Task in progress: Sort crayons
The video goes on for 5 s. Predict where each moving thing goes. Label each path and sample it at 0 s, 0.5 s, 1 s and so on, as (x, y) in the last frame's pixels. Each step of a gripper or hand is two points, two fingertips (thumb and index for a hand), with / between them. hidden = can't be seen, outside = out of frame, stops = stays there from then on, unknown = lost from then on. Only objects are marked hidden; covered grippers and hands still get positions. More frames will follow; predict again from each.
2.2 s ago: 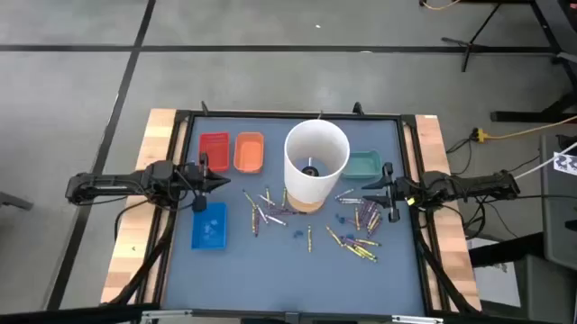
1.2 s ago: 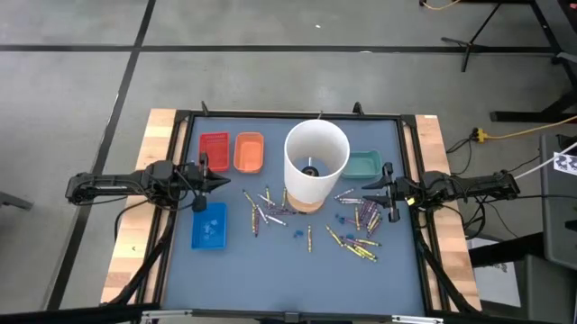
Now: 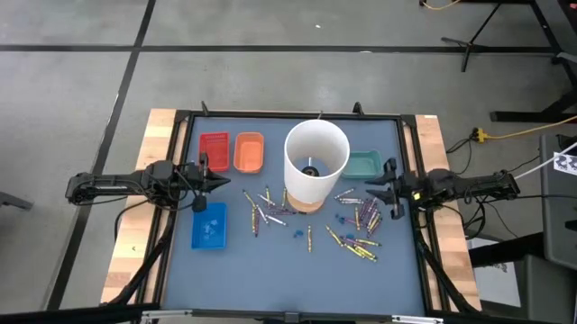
white crayon: (344, 193) (344, 193) (344, 193) (344, 193) (344, 193) (344, 193) (343, 192) (343, 188) (349, 183) (353, 171) (354, 160)
robot's right gripper: (367, 190)/(366, 182) (361, 186)/(361, 178) (348, 185)/(349, 178) (347, 190)/(348, 183) (349, 194)/(349, 187) (350, 195)/(349, 192) (350, 193)/(350, 192) (352, 191)/(352, 190) (354, 186)/(354, 185) (361, 165)/(362, 163) (364, 161)/(365, 160)

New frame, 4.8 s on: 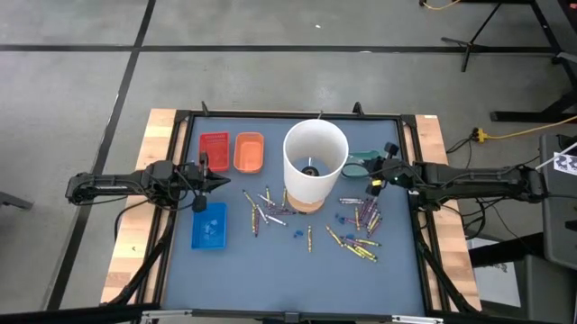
robot's left gripper: (231, 181)/(231, 181) (231, 181)/(231, 181) (228, 175)/(228, 175) (232, 168)/(231, 175) (254, 174)/(254, 180) (258, 191)/(257, 197) (255, 198)/(253, 203) (250, 200)/(249, 205) (250, 202)/(249, 203) (250, 201)/(249, 201) (243, 186)/(243, 186)

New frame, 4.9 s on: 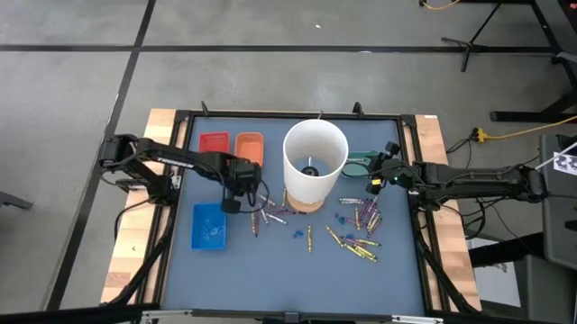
yellow crayon: (250, 194) hidden hidden hidden (218, 153) stops
robot's left gripper: (244, 190)/(244, 190) (236, 176)/(236, 176) (221, 159)/(221, 159) (213, 146)/(213, 147) (212, 145)/(213, 147) (217, 145)/(220, 149) (227, 150)/(230, 154) (232, 154)/(234, 158) (236, 156)/(238, 161) stops
robot's right gripper: (363, 164)/(366, 157) (363, 164)/(366, 157) (363, 164)/(366, 157) (363, 164)/(366, 157) (362, 165)/(365, 158) (357, 173)/(359, 166) (355, 181)/(357, 173) (354, 190)/(355, 183) (354, 195)/(353, 188) (353, 205)/(352, 198) (354, 206)/(353, 200)

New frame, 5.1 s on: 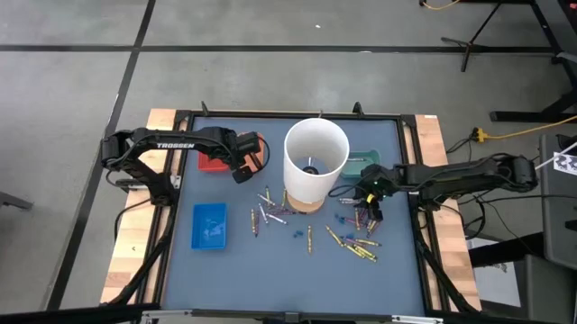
white crayon: (352, 202) (352, 202) (352, 202) (352, 201) (352, 197) (353, 190) hidden hidden hidden hidden hidden
robot's right gripper: (354, 207)/(353, 200) (354, 208)/(353, 201) (354, 204)/(353, 200) (353, 203)/(353, 202) (354, 201)/(354, 200) (357, 189)/(357, 188) (371, 169)/(371, 167) (379, 169)/(379, 168) (376, 168)/(377, 167) (377, 168)/(377, 167) (377, 162)/(377, 161)

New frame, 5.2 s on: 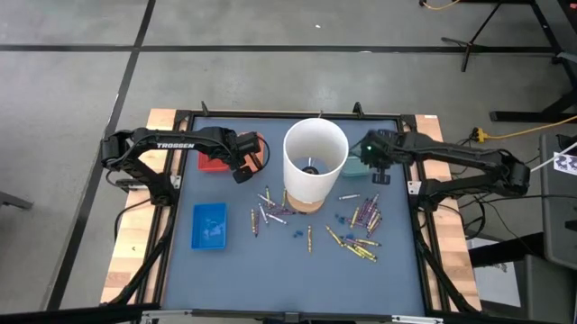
robot's left gripper: (238, 157)/(240, 161) (238, 157)/(240, 161) (245, 163)/(247, 167) (260, 181)/(260, 186) (263, 190)/(262, 195) (263, 193)/(261, 197) stops

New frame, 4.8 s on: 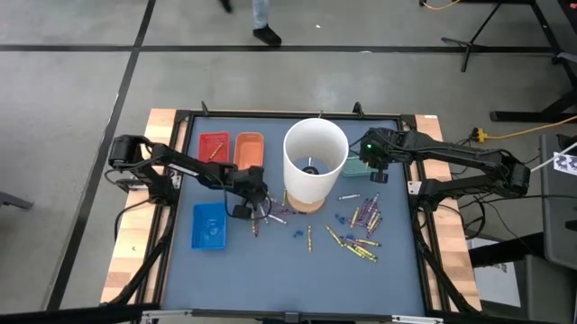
white crayon: (268, 197) (275, 204) (282, 212) (291, 217) (279, 209) hidden hidden (291, 111) (314, 102) (321, 100) (323, 100)
hand on the left: outside outside outside outside outside outside outside outside (264, 320)/(271, 307) (275, 316)/(282, 302) (279, 317)/(285, 302)
robot's left gripper: (264, 197)/(264, 198) (269, 198)/(269, 199) (280, 210)/(280, 211) (288, 216)/(288, 217) (272, 203)/(272, 204) (247, 156)/(247, 156) (266, 130)/(266, 131) (288, 110)/(288, 111) (312, 103)/(312, 103) (320, 100)/(320, 101) (323, 102)/(323, 103)
robot's right gripper: (372, 160)/(373, 154) (380, 162)/(381, 157) (379, 155)/(381, 150) (375, 124)/(378, 118) (374, 109)/(378, 104) (371, 111)/(374, 105) (356, 108)/(358, 103) (339, 106)/(340, 101) (348, 97)/(348, 92) (348, 92)/(349, 86) (346, 100)/(345, 94)

